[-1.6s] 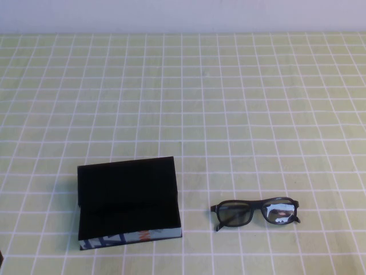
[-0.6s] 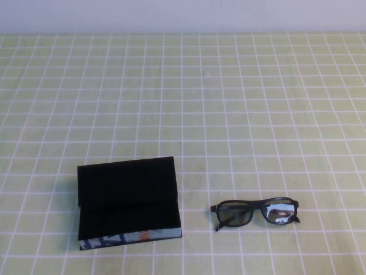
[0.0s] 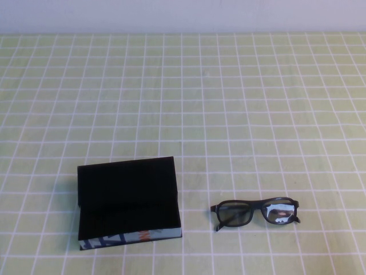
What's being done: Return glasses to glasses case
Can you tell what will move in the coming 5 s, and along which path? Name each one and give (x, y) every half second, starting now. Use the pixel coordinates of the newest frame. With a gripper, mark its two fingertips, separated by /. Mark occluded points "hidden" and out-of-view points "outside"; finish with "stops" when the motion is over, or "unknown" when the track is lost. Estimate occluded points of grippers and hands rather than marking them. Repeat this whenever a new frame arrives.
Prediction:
robot's right gripper: outside outside outside outside outside (325, 158)/(325, 158) (272, 207)/(273, 199) (255, 216)/(255, 191) (251, 222)/(251, 199) (257, 216)/(257, 209) (259, 200)/(259, 199)

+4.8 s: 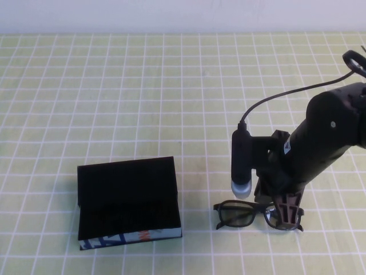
black-framed glasses: (259, 216) (258, 213) (258, 209) (258, 206) (204, 206) (151, 207) (129, 208) (129, 215) (130, 219) stops
robot's right gripper: (259, 200)/(259, 198) (256, 213)/(257, 193) (255, 224)/(255, 211) (254, 210)/(254, 207) (175, 170)/(175, 167) (130, 205)/(130, 202) (129, 209)/(129, 205) (127, 208)/(127, 202) (110, 145)/(110, 145) (158, 85)/(158, 85) (162, 83)/(162, 83)

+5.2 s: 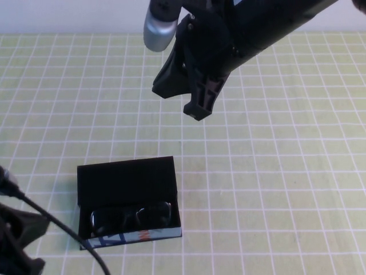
black glasses case: (129, 203) (129, 203) (129, 203) (129, 203) (129, 204) (128, 211) (128, 218) (128, 222) stops
robot's left gripper: (36, 225)/(36, 225) (118, 211)/(118, 211) (138, 245)/(138, 245) (138, 250)/(138, 250) (140, 246)/(140, 246) (140, 246)/(140, 246) (139, 250)/(139, 250) (119, 270)/(119, 270) (19, 189)/(19, 189) outside (44, 232)/(44, 232)
robot's right gripper: (161, 88)/(161, 88) (162, 110)/(162, 110) (171, 107)/(171, 107) (174, 137)/(174, 137) (165, 157)/(165, 157) (155, 162)/(155, 162) (136, 203)/(136, 203) (144, 214)/(144, 214) (195, 135)/(195, 135) (288, 92)/(288, 92) outside

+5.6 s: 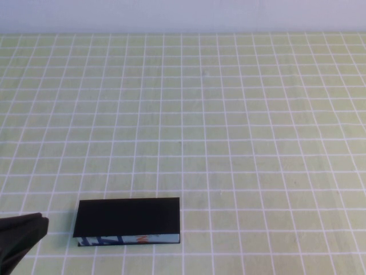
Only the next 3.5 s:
robot's left gripper: (46, 227)/(46, 227) (41, 235)/(41, 235) outside outside stops

